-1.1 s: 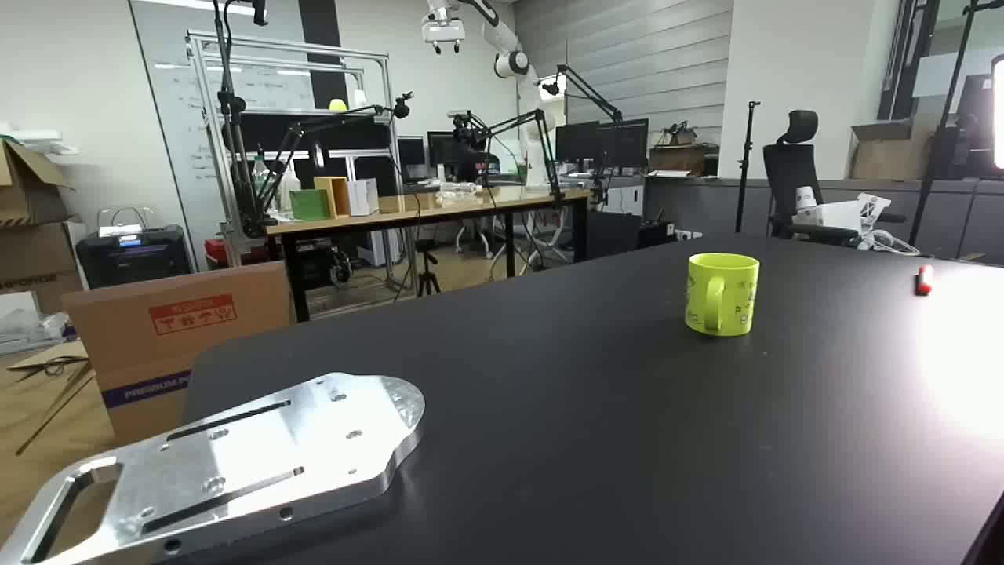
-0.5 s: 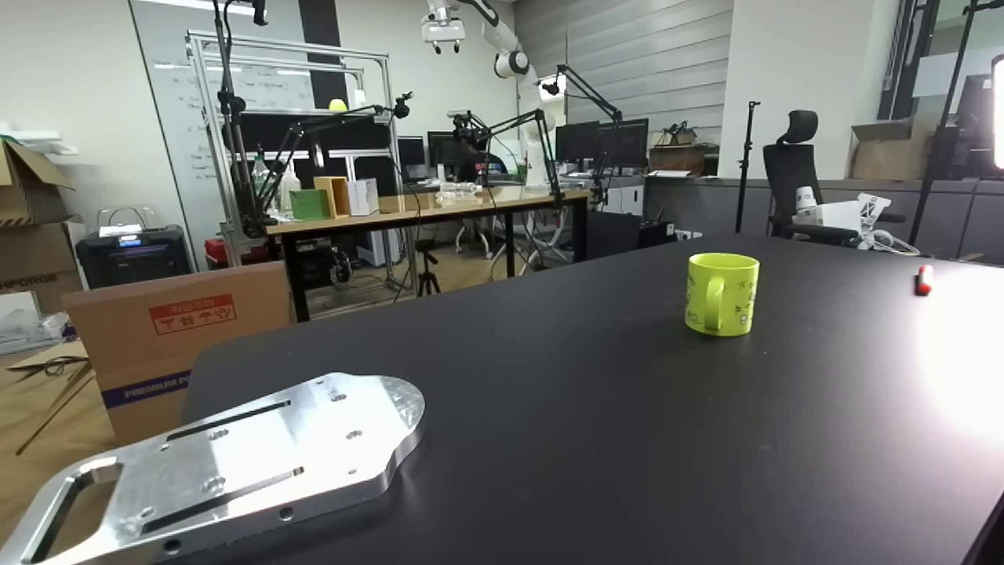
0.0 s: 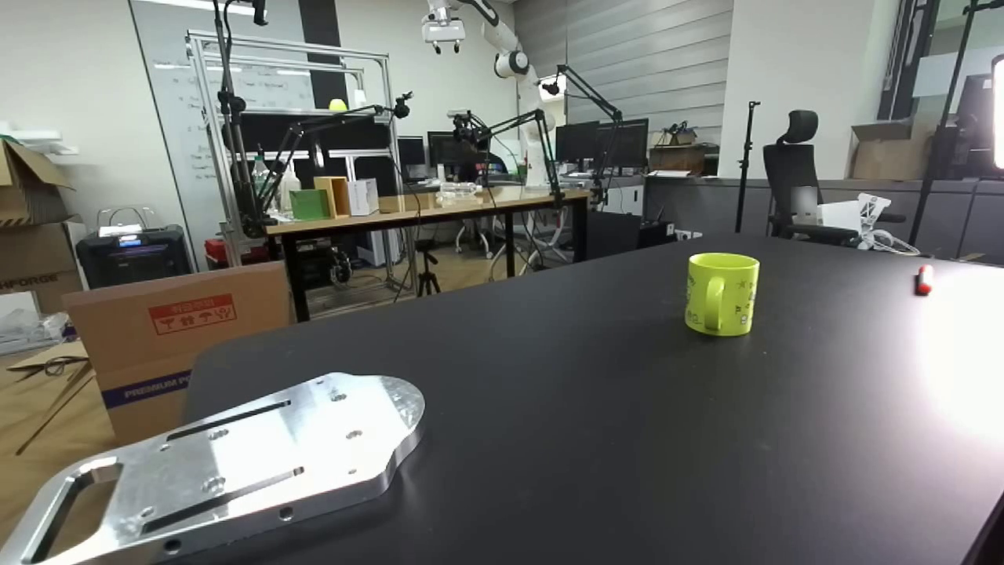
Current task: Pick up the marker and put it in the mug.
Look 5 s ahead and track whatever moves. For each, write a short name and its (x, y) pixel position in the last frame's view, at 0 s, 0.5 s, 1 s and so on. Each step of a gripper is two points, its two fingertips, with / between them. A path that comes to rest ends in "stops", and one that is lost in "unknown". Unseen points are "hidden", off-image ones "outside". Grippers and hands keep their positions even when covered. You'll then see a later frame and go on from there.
gripper: outside outside (957, 54)/(912, 47) (944, 128)/(886, 127) (945, 176)/(880, 174) (936, 187)/(872, 181) (935, 187)/(871, 181) (952, 227)/(886, 220) (990, 267)/(918, 260) (972, 283)/(902, 276) (939, 288)/(896, 282)

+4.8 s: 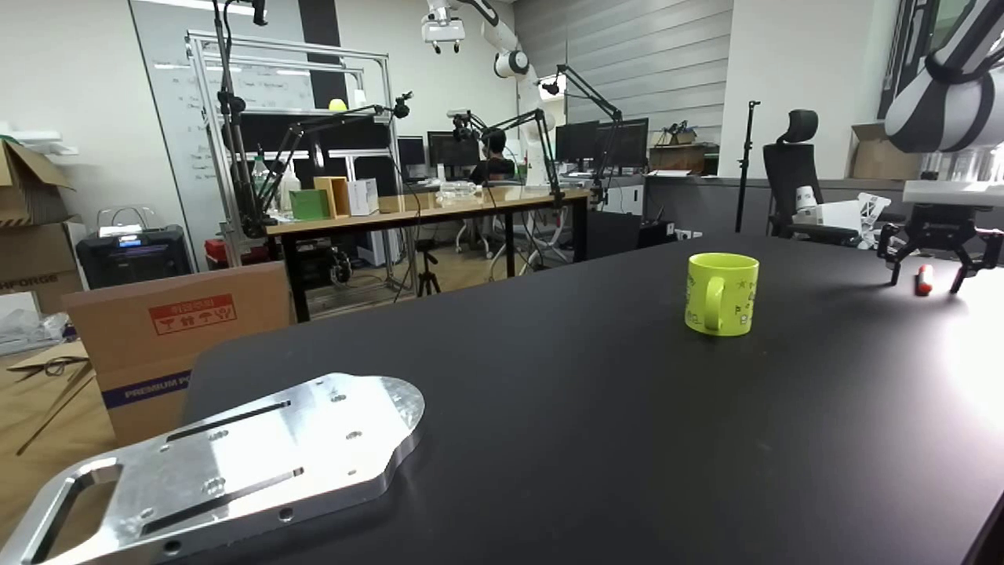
red marker: (924, 279) (909, 278) (884, 270) (858, 252) (851, 239) (834, 201) (828, 178) (811, 167) (756, 146) (737, 184) (730, 221)
gripper: (954, 289)/(897, 282) (919, 285)/(898, 282) (896, 280)/(880, 278) (866, 258)/(848, 255) (870, 244)/(848, 243) (851, 196)/(828, 196) (848, 177)/(825, 176) (831, 166)/(809, 165) (770, 142)/(751, 139) (749, 179)/(729, 177) (737, 204)/(719, 202)

